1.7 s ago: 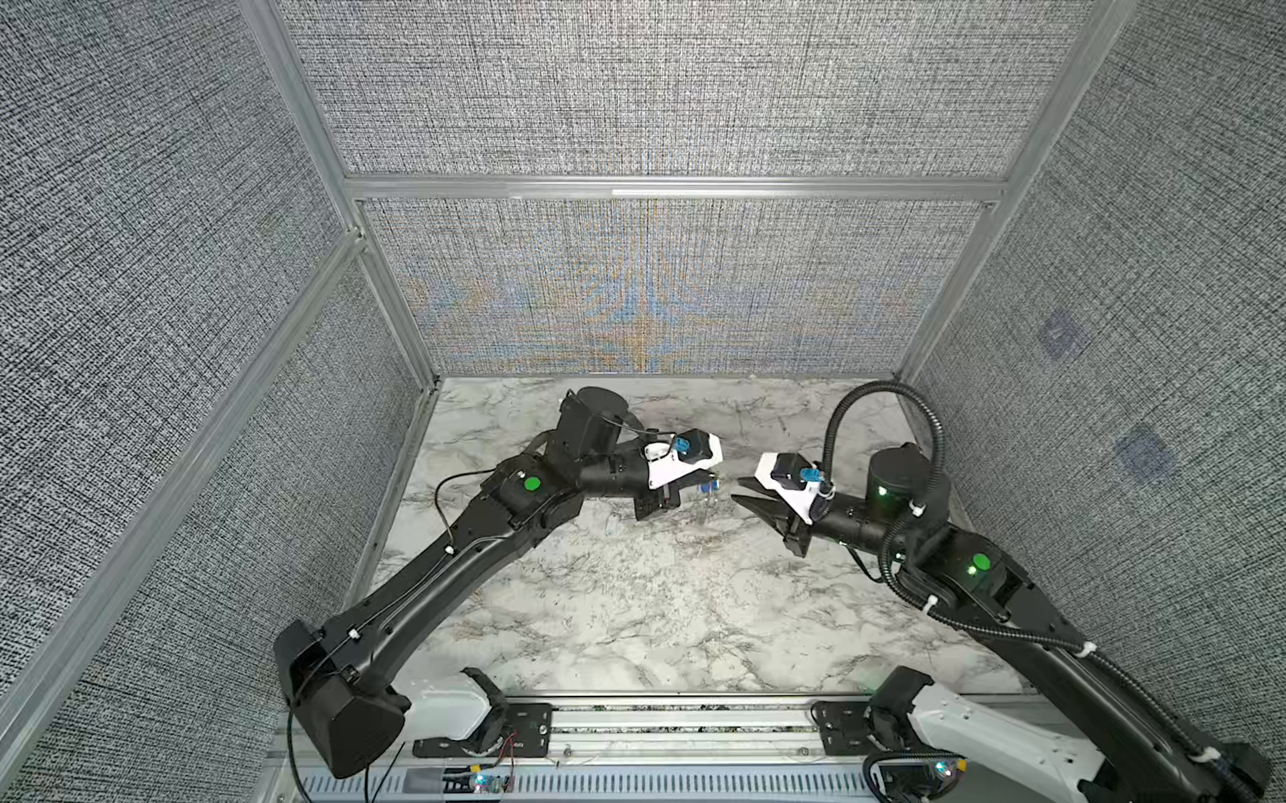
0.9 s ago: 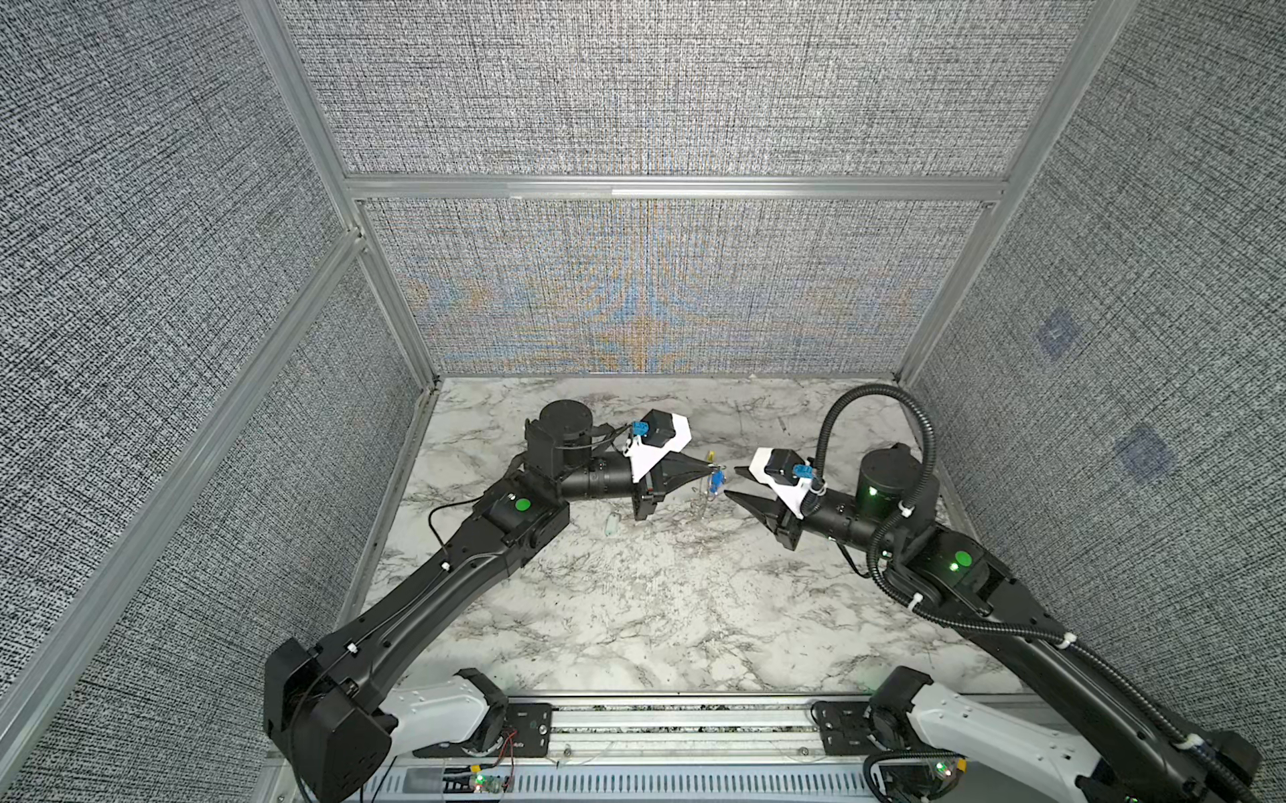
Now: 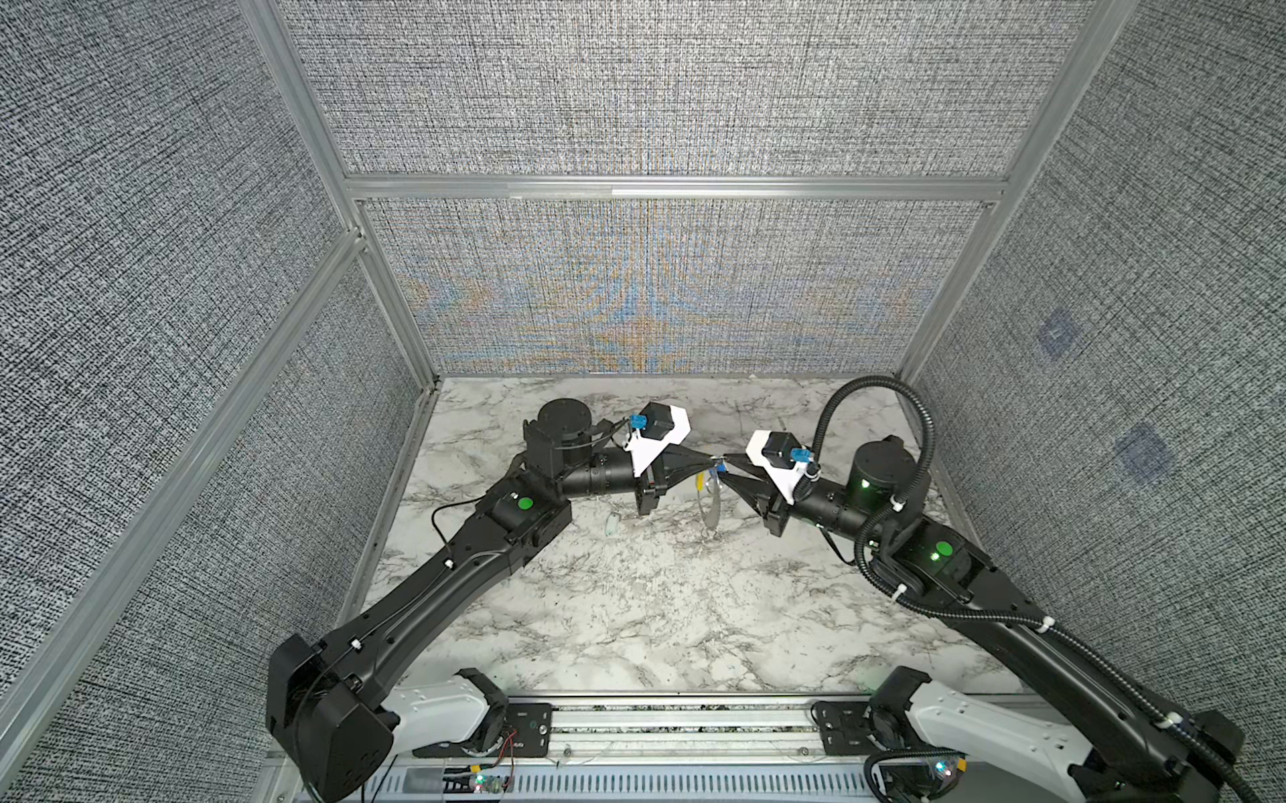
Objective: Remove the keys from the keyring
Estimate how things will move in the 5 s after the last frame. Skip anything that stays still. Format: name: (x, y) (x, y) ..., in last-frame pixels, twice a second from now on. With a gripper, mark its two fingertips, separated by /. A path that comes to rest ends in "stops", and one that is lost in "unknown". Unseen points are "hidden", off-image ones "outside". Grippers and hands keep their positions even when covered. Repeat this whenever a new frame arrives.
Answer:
small key with blue head: (719, 472) (721, 468) (722, 468) (721, 474) (709, 476) (713, 485) (713, 488) (713, 492) stops

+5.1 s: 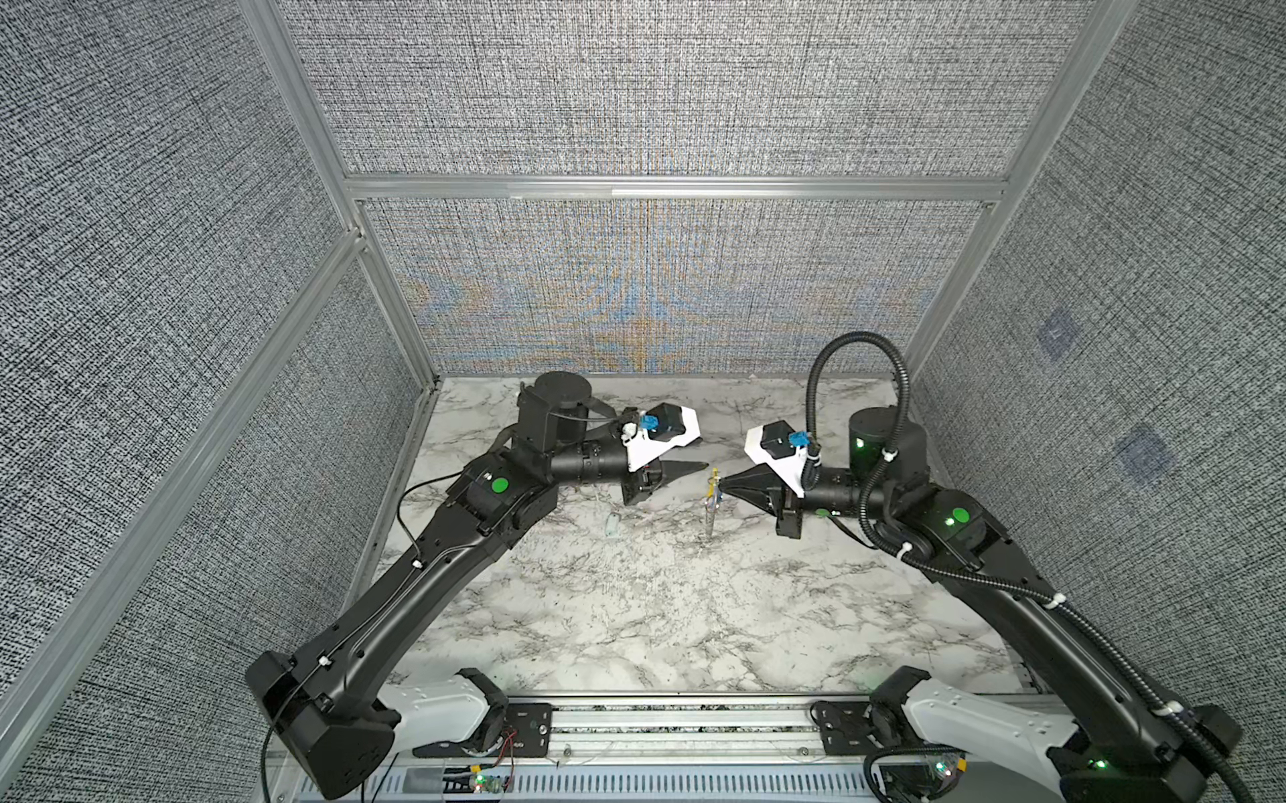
left gripper: (707, 464)/(707, 468) (721, 475)/(721, 489) (728, 479)/(728, 492) (728, 480)/(728, 487) (727, 479)/(727, 484) (727, 478)/(727, 482) (730, 475)/(730, 479) (732, 473)/(732, 477) stops

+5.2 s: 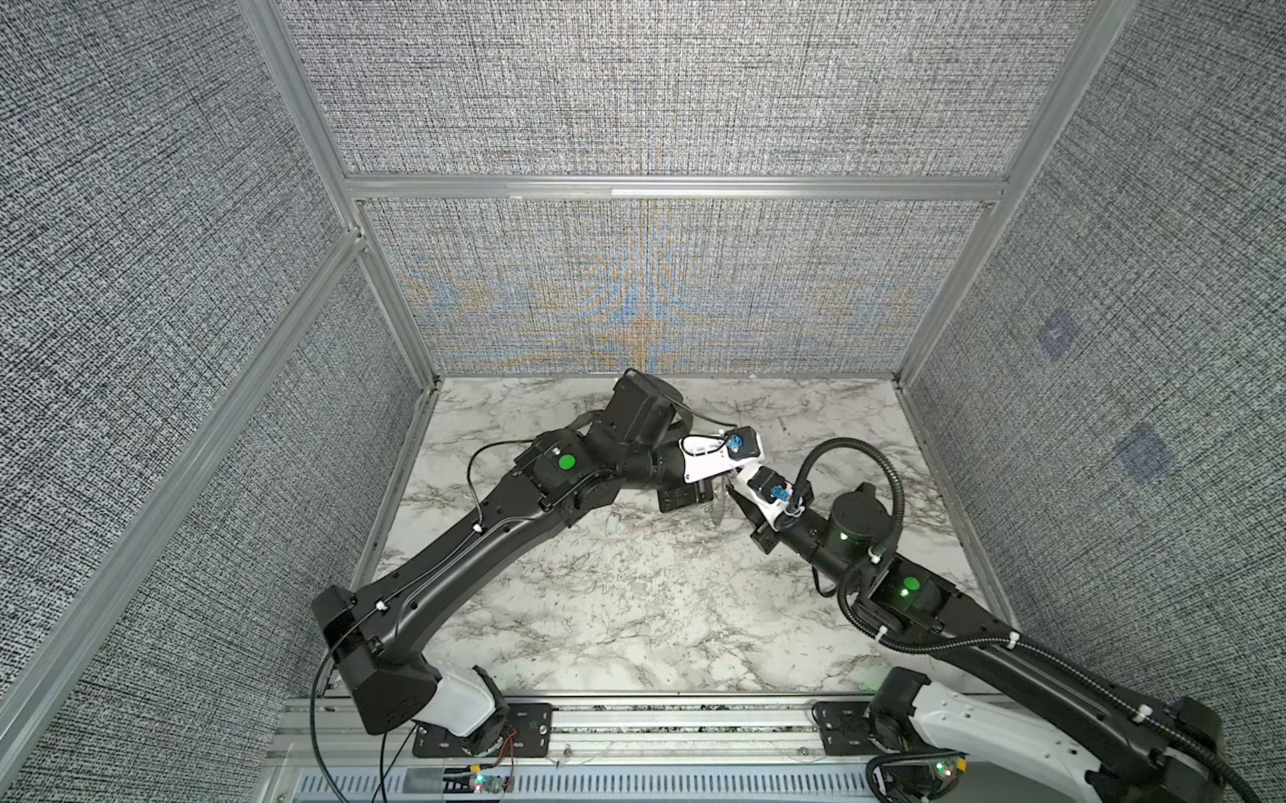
large metal keyring with yellow sleeve: (717, 496) (719, 494) (708, 491) (697, 485) (694, 481) (680, 488) (665, 495) (663, 492) (669, 487) stops
small key with blue head: (727, 482) (732, 478) (729, 477) (721, 477) (724, 483) (735, 498) (747, 514) (748, 521) stops
left gripper: (737, 464)/(737, 468) (737, 460)/(737, 464) (727, 455)/(727, 459) (727, 451)/(727, 455) (722, 451)/(722, 455) (703, 466)/(704, 471) (685, 482)/(686, 487) (687, 478)/(689, 484) (698, 463)/(704, 472) (693, 446)/(705, 457) (613, 437)/(638, 443)
right gripper: (729, 478)/(725, 484) (733, 476)/(730, 480) (729, 475)/(727, 479) (722, 475)/(720, 479) (726, 481)/(724, 485) (737, 496)/(735, 500) (749, 512)/(747, 516) (750, 518)/(748, 522) (748, 516)/(744, 524) (761, 509)/(750, 521) (818, 492)/(792, 501)

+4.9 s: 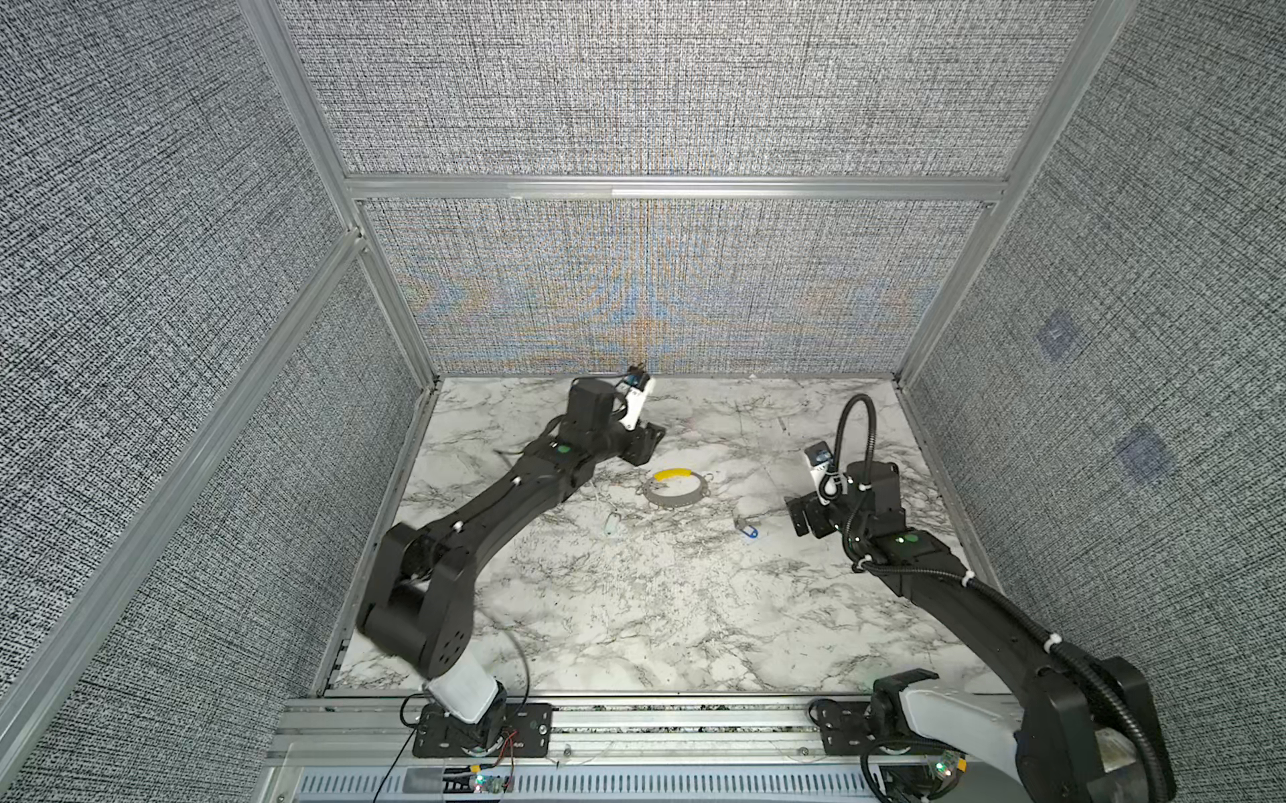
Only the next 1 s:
left gripper: (645, 422)/(665, 430) (484, 500)/(530, 496) (463, 494)/(525, 487)
right gripper: (808, 490)/(786, 500) (860, 502)/(816, 504) (877, 489)/(820, 487)

